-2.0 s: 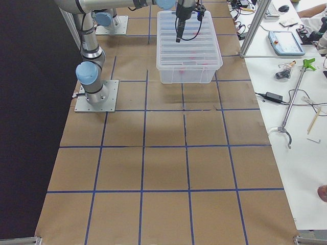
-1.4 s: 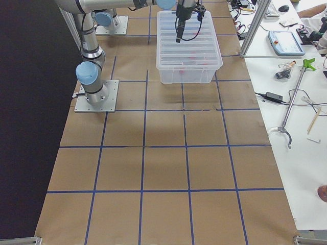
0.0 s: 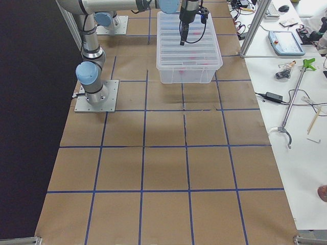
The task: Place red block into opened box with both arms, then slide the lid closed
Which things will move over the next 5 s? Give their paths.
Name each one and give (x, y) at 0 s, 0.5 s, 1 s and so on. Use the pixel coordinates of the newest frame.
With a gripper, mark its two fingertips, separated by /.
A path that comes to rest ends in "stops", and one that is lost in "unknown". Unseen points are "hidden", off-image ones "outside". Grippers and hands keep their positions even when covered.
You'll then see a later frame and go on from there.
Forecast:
clear ribbed plastic lid: (188, 39) (188, 39) (188, 39) (188, 39) (189, 44) (189, 49) (190, 53) (191, 56) stops
robot's left gripper: outside outside outside outside outside outside outside outside outside outside (186, 10)/(176, 9)
robot's right gripper: (183, 35)/(182, 46) (185, 47)/(186, 57) (184, 61)/(184, 71) (181, 65)/(182, 75) (182, 69)/(183, 79) (183, 76)/(185, 87) (183, 85)/(185, 96) (183, 93)/(185, 104) (183, 91)/(185, 102) (183, 70)/(184, 80) (183, 41)/(180, 51)

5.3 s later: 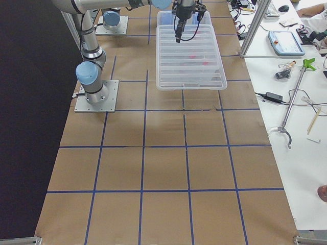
robot's left gripper: (184, 16)/(174, 15) (181, 20)/(172, 19) (180, 18)/(176, 18) (182, 7)/(178, 6) (185, 2)/(181, 2) (187, 13)/(182, 13) (184, 26)/(180, 25) (182, 32)/(178, 32) (181, 35)/(177, 34) (186, 30)/(175, 29) (185, 10)/(173, 8)

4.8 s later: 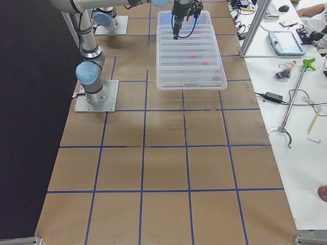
clear ribbed plastic lid: (191, 57) (191, 57) (191, 57) (191, 57) (191, 57) (191, 56) (191, 54) (190, 50) (189, 46) (188, 43) (187, 40)
robot's left gripper: (186, 20)/(175, 20) (182, 0)/outside outside outside stops
robot's right gripper: (179, 29)/(175, 39) (181, 35)/(177, 45) (181, 56)/(181, 68) (183, 85)/(184, 98) (178, 99)/(179, 112) (179, 94)/(180, 107) (181, 89)/(182, 102) (181, 84)/(182, 96) (180, 79)/(180, 91) (178, 74)/(179, 86) (178, 70)/(179, 81)

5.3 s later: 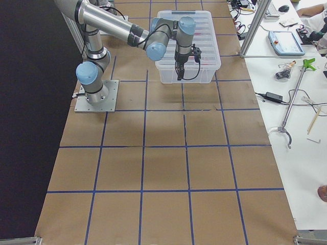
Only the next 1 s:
robot's right gripper: (178, 68)/(179, 80) (182, 64)/(183, 75) (186, 47)/(184, 57)

